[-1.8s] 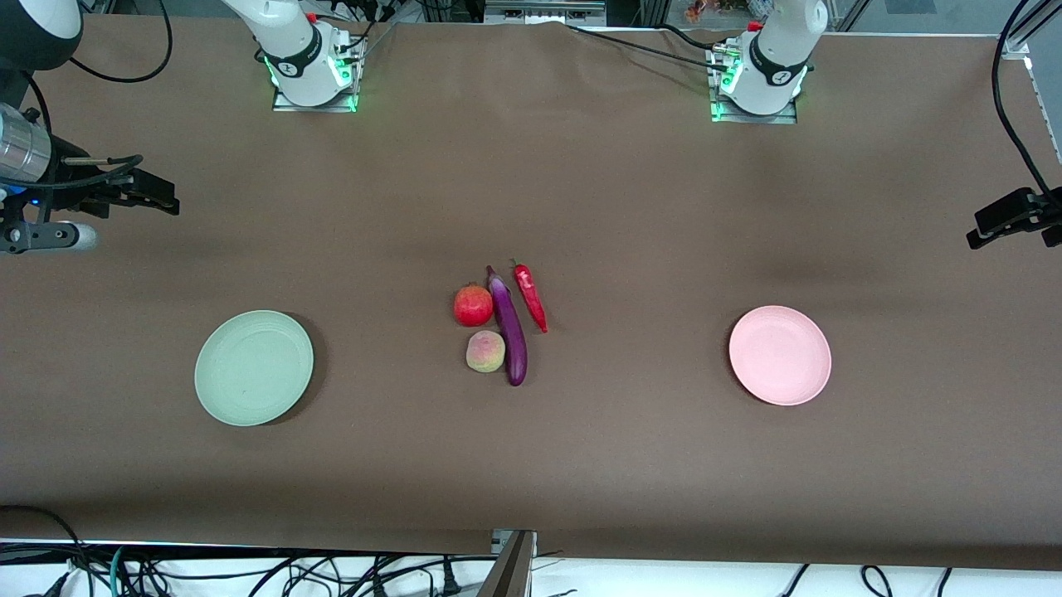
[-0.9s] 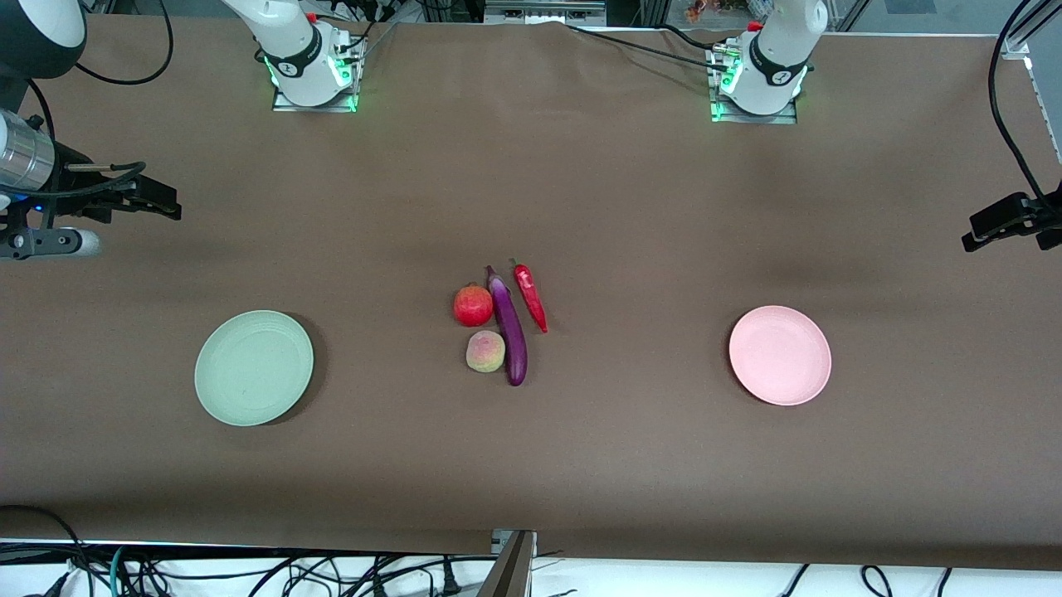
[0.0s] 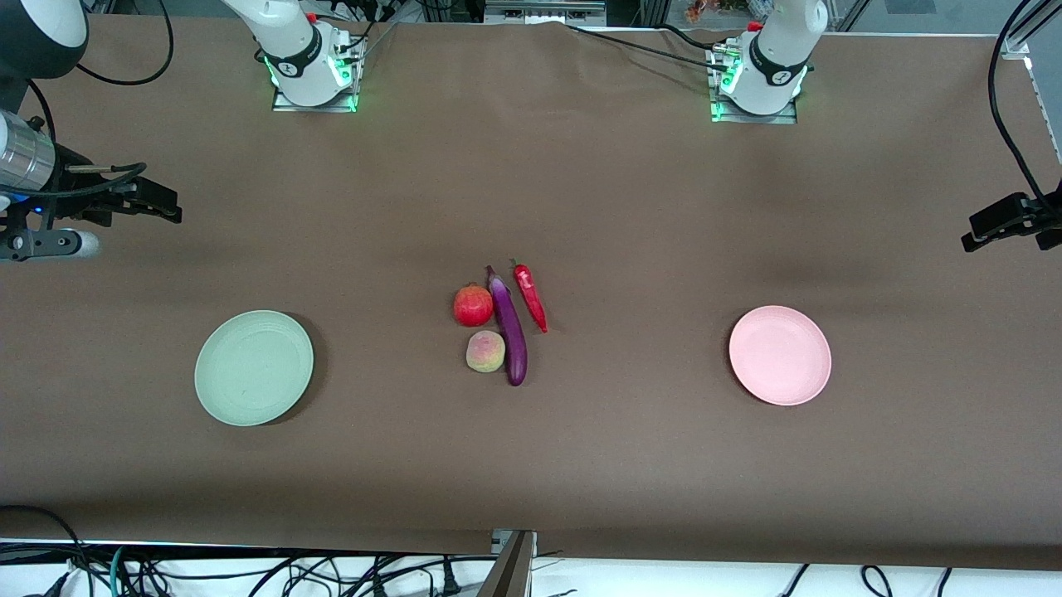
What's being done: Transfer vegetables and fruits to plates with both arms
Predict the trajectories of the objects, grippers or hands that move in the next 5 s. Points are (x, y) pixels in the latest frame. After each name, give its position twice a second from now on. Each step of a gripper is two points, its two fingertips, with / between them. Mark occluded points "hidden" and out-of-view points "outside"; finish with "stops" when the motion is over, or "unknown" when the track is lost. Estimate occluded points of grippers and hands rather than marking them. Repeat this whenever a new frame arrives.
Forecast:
robot's left gripper: (966, 245)/(1036, 242) (966, 245)/(1036, 242) (964, 245)/(1035, 242) (964, 245)/(1035, 242) (955, 249)/(1024, 247) (962, 249)/(1032, 247) (949, 255)/(1018, 254) (871, 271)/(934, 277) (681, 277)/(735, 274) (566, 298)/(611, 290) (548, 309)/(590, 301)
robot's right gripper: (113, 220)/(176, 217) (113, 222)/(177, 219) (113, 223)/(177, 220) (113, 223)/(177, 220) (113, 224)/(177, 221) (112, 226)/(176, 223) (129, 252)/(191, 249) (194, 292)/(247, 287) (300, 313)/(347, 308) (385, 302)/(430, 298) (417, 302)/(459, 303)

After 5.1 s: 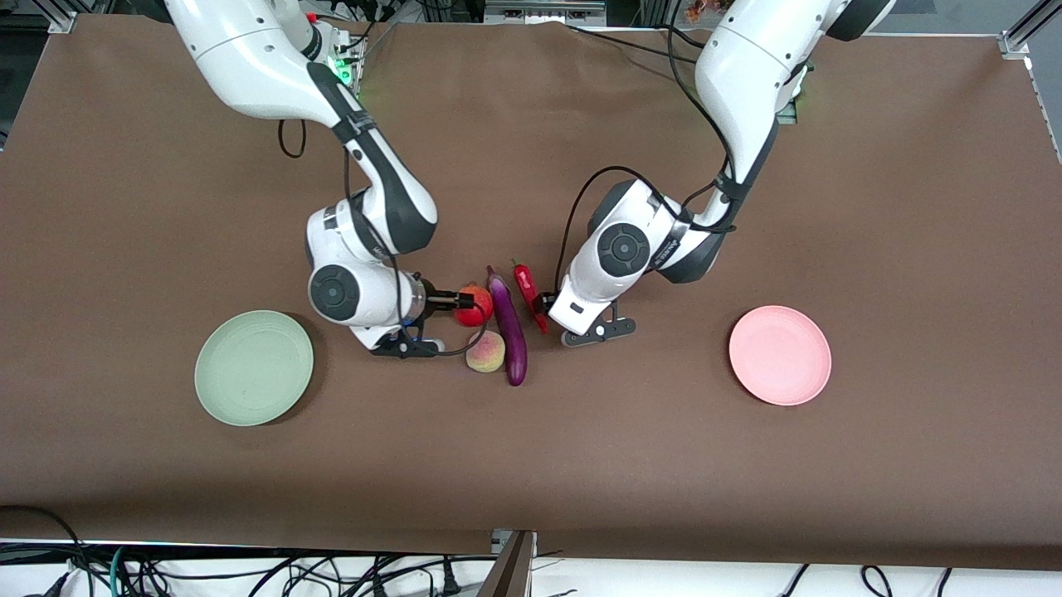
red pomegranate: (473, 305) (473, 305) (473, 305) (473, 308) (382, 322) (287, 339) (256, 356) (231, 370) hidden hidden (226, 373)
red chili pepper: (531, 297) (531, 297) (533, 295) (535, 295) (568, 304) (621, 315) (723, 331) (804, 344) (793, 347) (782, 350) hidden
robot's left gripper: (545, 309)/(587, 301) (521, 300)/(562, 293) (529, 301)/(559, 296) (533, 301)/(547, 299) (543, 307)/(555, 305) (617, 332)/(630, 333) (721, 355)/(735, 359) (795, 346)/(807, 351) (770, 343)/(788, 351) (775, 351)/(818, 370) (744, 337)/(787, 355)
robot's right gripper: (424, 302)/(466, 303) (443, 302)/(484, 303) (452, 303)/(492, 306) (457, 305)/(491, 308) (388, 315)/(425, 320) (251, 337)/(290, 335) (210, 360)/(250, 357) (211, 370)/(250, 367) (200, 379)/(248, 374) (292, 371)/(338, 367) (386, 364)/(432, 367)

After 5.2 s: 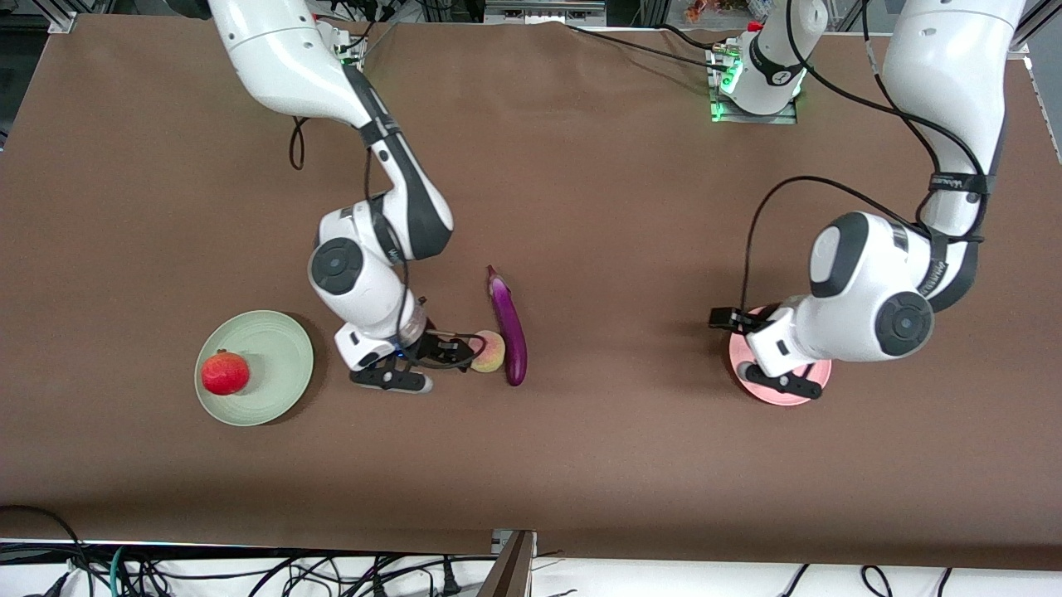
pink-yellow peach: (484, 350) (484, 350) (485, 350) (487, 352) (488, 352) (460, 355) (335, 370) (257, 374) (271, 368) stops
purple eggplant: (509, 327) (509, 327) (510, 327) (512, 327) (515, 326) (524, 325) (524, 325) (524, 325) (527, 331) (553, 351) (668, 348)
robot's left gripper: (713, 323)/(758, 336) (641, 292)/(690, 297) (610, 311)/(656, 315) (589, 313)/(634, 314) (565, 307)/(605, 307) (575, 309)/(595, 308) (561, 310)/(568, 310) (520, 313)/(548, 314) (509, 313)/(532, 314) (540, 338)/(556, 338) (664, 343)/(680, 346)
robot's right gripper: (418, 363)/(463, 368) (449, 360)/(492, 366) (458, 360)/(501, 366) (468, 359)/(510, 364) (473, 356)/(514, 359) (460, 362)/(494, 364) (317, 377)/(357, 374) (225, 381)/(265, 375) (252, 377)/(290, 371) (247, 379)/(293, 371) (223, 359)/(274, 350)

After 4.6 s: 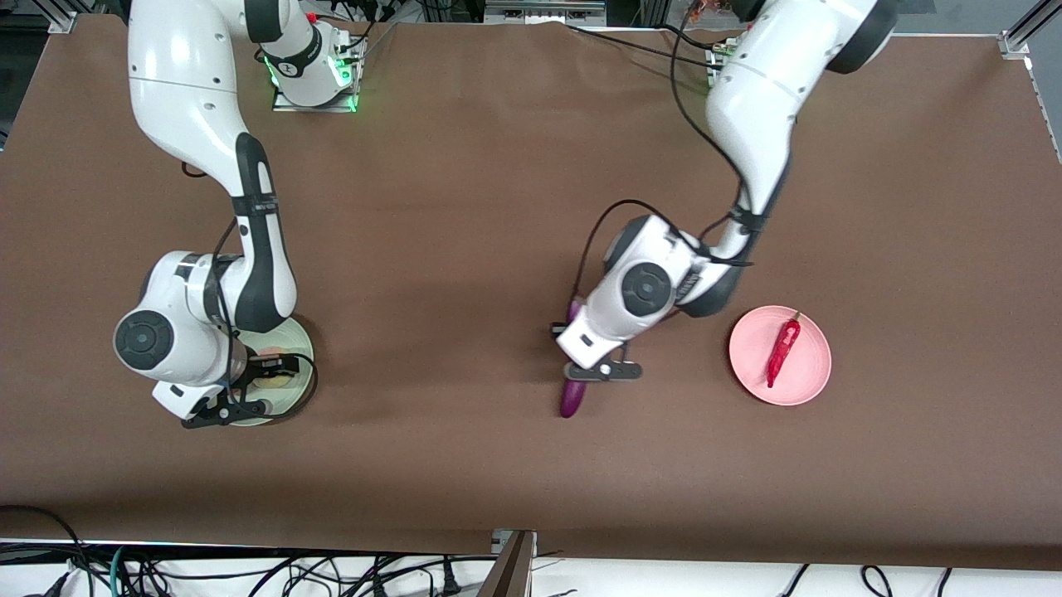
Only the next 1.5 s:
purple eggplant: (574, 358) (707, 344) (763, 325) (771, 323)
robot's left gripper: (565, 341)/(581, 341) (703, 335)/(719, 340) (764, 305)/(777, 311) (766, 305)/(780, 311)
robot's right gripper: (241, 380)/(289, 372) (211, 347)/(263, 338) (177, 309)/(236, 300) (134, 268)/(197, 256)

